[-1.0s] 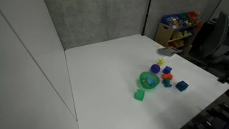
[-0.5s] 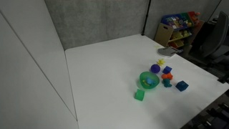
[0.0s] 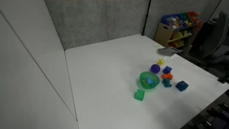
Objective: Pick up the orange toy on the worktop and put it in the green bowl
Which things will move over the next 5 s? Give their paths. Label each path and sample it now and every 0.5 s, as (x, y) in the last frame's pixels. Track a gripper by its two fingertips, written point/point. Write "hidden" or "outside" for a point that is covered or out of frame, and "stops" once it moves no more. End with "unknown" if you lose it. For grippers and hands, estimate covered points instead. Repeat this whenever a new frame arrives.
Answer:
gripper: outside outside/(228, 19) (217, 27)/(204, 25) (203, 40)/(192, 38) (194, 50)/(184, 49) (190, 56)/(179, 56) (185, 62)/(175, 62) (181, 67)/(171, 67) (176, 72)/(167, 73) (172, 75)/(164, 75) (170, 76)/(163, 76)

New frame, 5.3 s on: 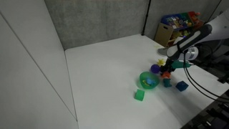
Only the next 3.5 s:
orange toy: (166, 75) (159, 66) (155, 65) (149, 72) (146, 76) stops
gripper: (168, 75)/(162, 75) (160, 67)/(155, 67) (156, 66)/(151, 66) (160, 65)/(152, 66) (161, 57)/(153, 58) (165, 47)/(157, 47) (180, 38)/(172, 40) (201, 28)/(191, 30)

